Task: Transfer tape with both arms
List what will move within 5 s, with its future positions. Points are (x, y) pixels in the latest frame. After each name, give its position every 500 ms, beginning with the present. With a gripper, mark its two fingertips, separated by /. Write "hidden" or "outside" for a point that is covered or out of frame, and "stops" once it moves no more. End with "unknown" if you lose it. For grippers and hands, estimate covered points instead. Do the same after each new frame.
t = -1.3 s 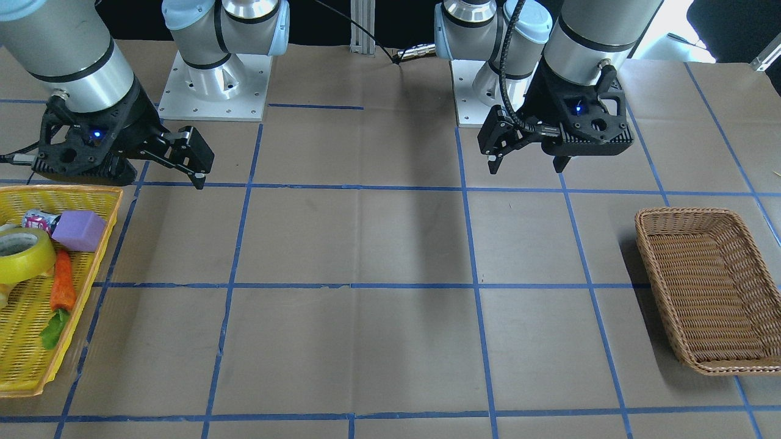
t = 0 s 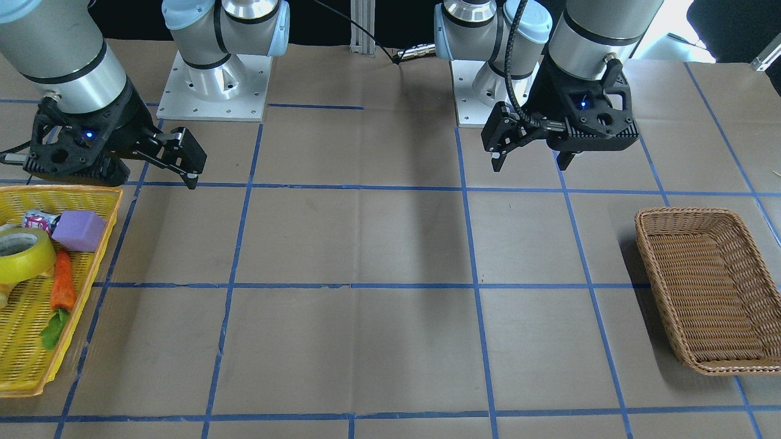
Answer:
yellow tape roll: (21, 255) (21, 255) (21, 255) (21, 255) (21, 255) (21, 255) (21, 255) (21, 255) (16, 256) (8, 258) (121, 253)
robot's right gripper: (192, 184)/(130, 178) (191, 185)/(128, 179) (191, 185)/(128, 179) (192, 185)/(129, 179) (192, 185)/(130, 179) (147, 208)/(86, 203) (62, 240)/(9, 235) (53, 249)/(6, 243) (44, 251)/(28, 249) (29, 250)/(17, 248) (72, 235)/(59, 233)

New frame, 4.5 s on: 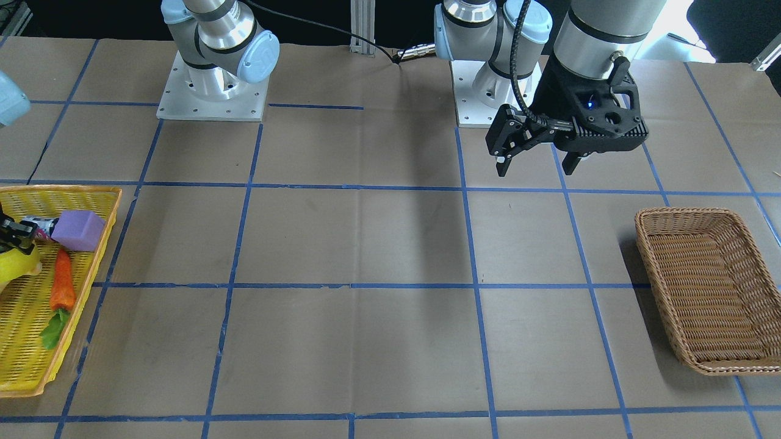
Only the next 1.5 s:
yellow tape roll: (7, 259) (126, 253) (245, 247) (343, 243)
robot's right gripper: (27, 249)/(15, 248) (78, 234)/(66, 233) (274, 233)/(264, 233) (375, 225)/(364, 225)

